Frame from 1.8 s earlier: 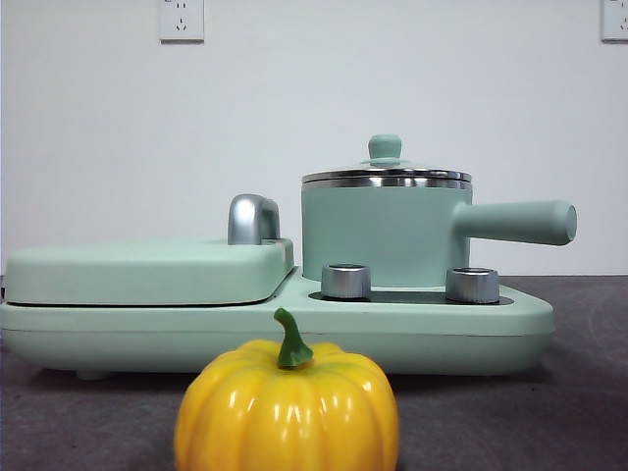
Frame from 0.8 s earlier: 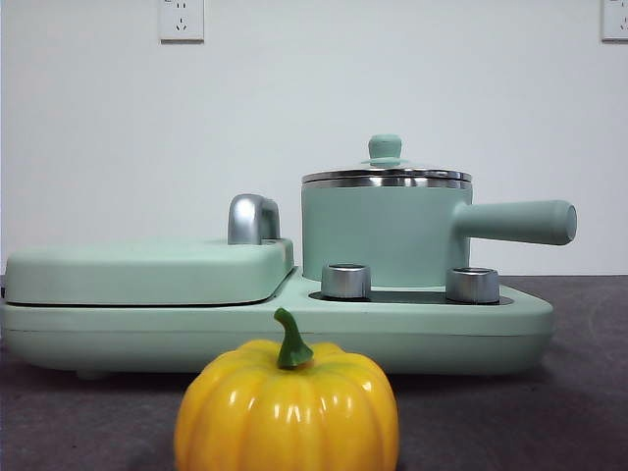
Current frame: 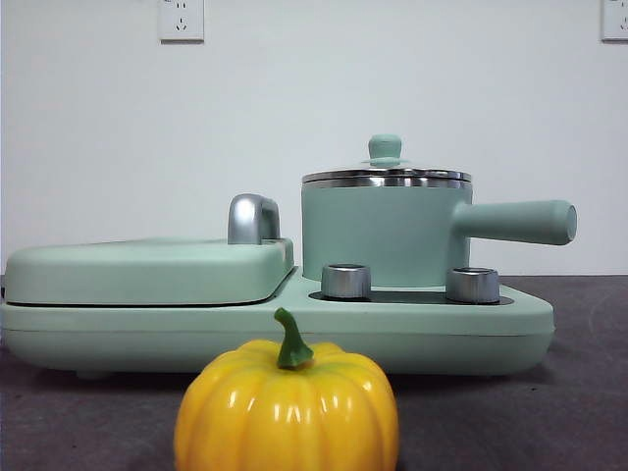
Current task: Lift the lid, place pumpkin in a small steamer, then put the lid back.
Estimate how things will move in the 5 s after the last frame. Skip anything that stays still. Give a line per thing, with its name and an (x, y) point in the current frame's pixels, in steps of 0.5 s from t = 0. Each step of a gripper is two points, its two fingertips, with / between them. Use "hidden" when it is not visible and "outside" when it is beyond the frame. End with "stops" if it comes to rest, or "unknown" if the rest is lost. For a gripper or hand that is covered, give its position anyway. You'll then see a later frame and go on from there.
glass lid with green knob: (387, 166) (387, 166) (387, 166) (387, 166) (387, 166) (387, 166) (387, 166) (387, 166) (386, 166) (381, 161) (321, 111)
left gripper: outside (153, 1)/(192, 0) (163, 47)/(212, 0) (199, 84)/(259, 6) (276, 104)/(348, 40) (333, 120)/(403, 90) (358, 143)/(417, 128) (370, 159)/(415, 150) (373, 158)/(406, 155) (367, 152)/(399, 148) (308, 96)/(340, 92)

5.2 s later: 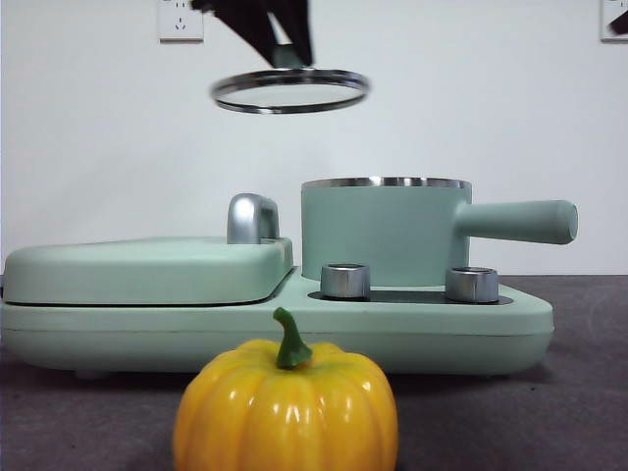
glass lid with green knob: (289, 84) (184, 73) (158, 75) (154, 76) (143, 78) (134, 80) (135, 80) (166, 73) (247, 54) (335, 88) (379, 125)
yellow toy pumpkin: (286, 414) (286, 414) (286, 415) (281, 420) (276, 141) (378, 151) (381, 204) hidden hidden hidden hidden
left gripper: (277, 67)/(309, 65) (171, 53)/(208, 55) (144, 57)/(182, 59) (140, 58)/(179, 60) (130, 59)/(167, 63) (123, 61)/(159, 64) (124, 61)/(160, 64) (153, 53)/(190, 55) (231, 34)/(267, 32) (319, 70)/(355, 65) (364, 110)/(399, 105)
right gripper: (549, 0)/(610, 28) (262, 8)/(385, 110) (164, 343)/(338, 332) (163, 468)/(343, 420) (197, 132)/(345, 140) (334, 150)/(420, 150) (341, 203)/(422, 202) (339, 210)/(422, 208) outside outside outside

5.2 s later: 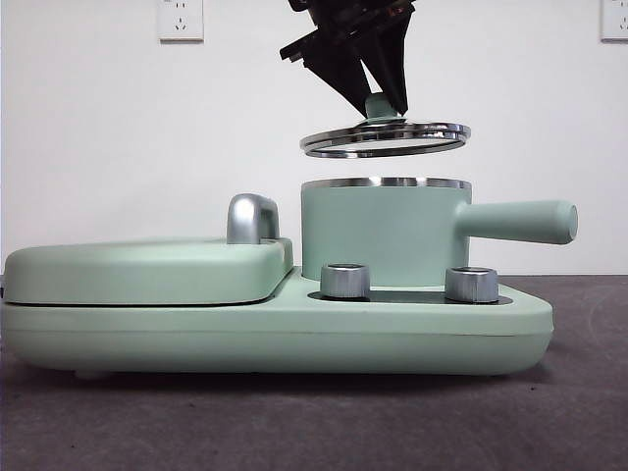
glass lid with green knob: (385, 132) (386, 161) stops
left gripper: (370, 119)/(404, 113) (371, 154)/(405, 151) (372, 158)/(407, 155) (343, 168)/(414, 153) outside outside outside outside outside outside outside

